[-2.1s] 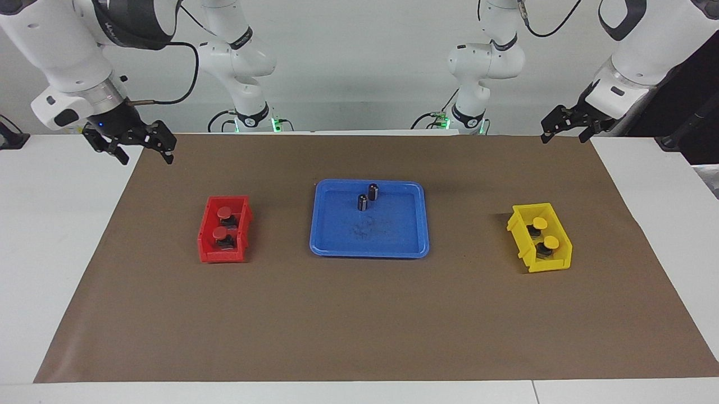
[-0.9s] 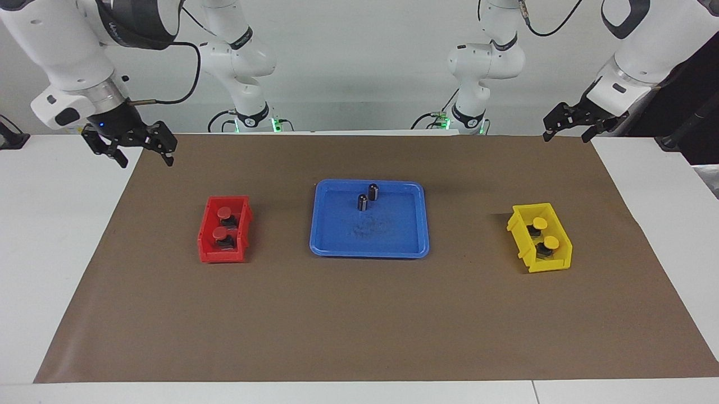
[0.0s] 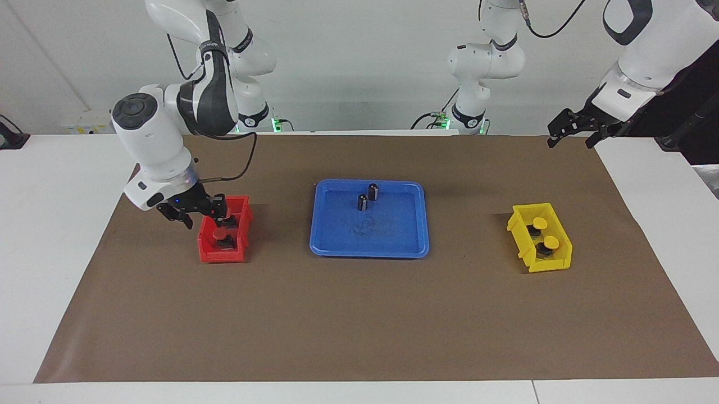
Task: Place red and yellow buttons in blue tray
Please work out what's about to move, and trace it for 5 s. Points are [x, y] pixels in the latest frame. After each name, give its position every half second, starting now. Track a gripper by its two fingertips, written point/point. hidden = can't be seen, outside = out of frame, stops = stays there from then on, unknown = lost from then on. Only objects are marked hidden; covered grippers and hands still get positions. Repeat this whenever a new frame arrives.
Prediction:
red push button: [222, 238] [222, 238] [222, 238] [222, 238] [222, 238] [226, 228] [312, 219] [372, 223] [368, 227] stops
robot's left gripper: [553, 144]/[589, 144] [553, 144]/[589, 144] [556, 144]/[591, 143] [555, 144]/[590, 144] [562, 149]/[597, 148] [557, 202]/[586, 200] [554, 233]/[576, 231] [550, 242]/[572, 239] [544, 245]/[565, 243] [549, 247]/[563, 245] [566, 233]/[580, 230]
robot's right gripper: [190, 226]/[217, 225] [200, 232]/[225, 231] [206, 234]/[230, 232] [209, 235]/[231, 234] [214, 236]/[229, 235] [210, 225]/[226, 224] [319, 209]/[335, 210] [367, 223]/[381, 225] [361, 225]/[374, 227] [351, 220]/[377, 224] [249, 198]/[285, 199]

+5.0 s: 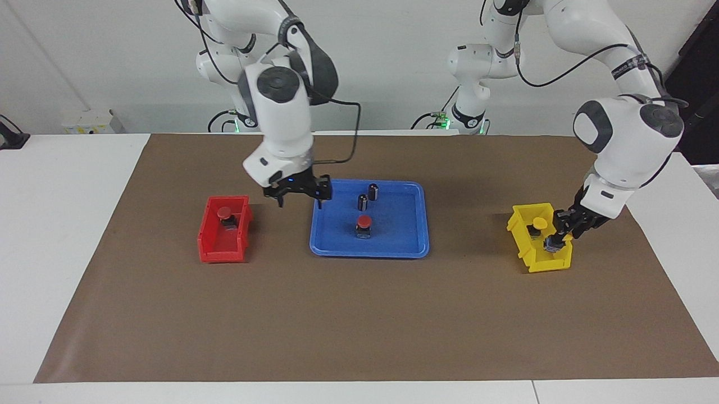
red push button: [227, 218] [227, 218] [227, 218] [227, 218] [227, 218] [228, 215] [246, 207] [300, 215] [328, 223] [334, 224] [334, 224]
yellow push button: [557, 240] [473, 230] [418, 228] [395, 229] stops
robot's left gripper: [566, 233]/[580, 230] [470, 227]/[484, 223] [403, 228]/[416, 223] [389, 229]/[401, 224] [385, 230]/[399, 225] [399, 235]/[428, 224] [489, 206]/[525, 203] [567, 165]/[604, 168] [548, 205]/[581, 206] [536, 221]/[561, 221] [532, 223]/[555, 222]
robot's right gripper: [249, 198]/[285, 199] [206, 204]/[236, 203] [211, 215]/[237, 214] [211, 220]/[235, 219] [214, 219]/[236, 218] [219, 218]/[233, 217] [234, 206]/[250, 205] [322, 213]/[337, 213] [320, 224]/[334, 224] [325, 226]/[341, 225] [299, 222]/[332, 223]

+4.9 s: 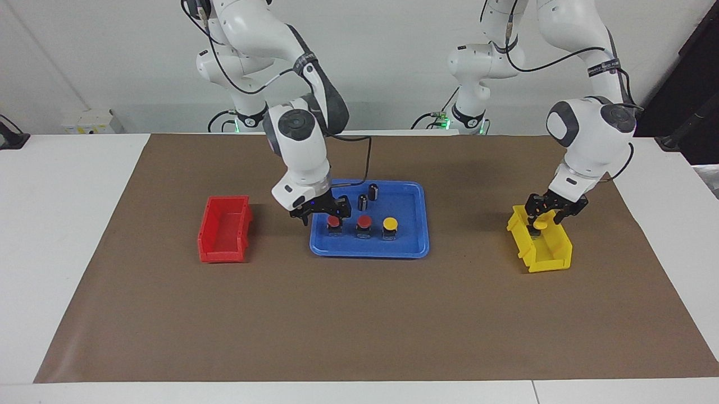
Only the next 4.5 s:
yellow push button: [537, 227] [537, 227] [537, 226] [530, 208] [450, 216] [421, 224] [414, 223] stops
robot's left gripper: [532, 222]/[556, 222] [532, 228]/[553, 226] [536, 229]/[548, 228] [536, 207]/[550, 205] [442, 218]/[455, 215] [415, 227]/[428, 225] [410, 225]/[423, 223] [404, 226]/[429, 221] [452, 212]/[485, 210] [533, 198]/[569, 196]
robot's right gripper: [308, 224]/[340, 224] [203, 183]/[240, 187] [140, 142]/[181, 146] [128, 143]/[169, 146] stops

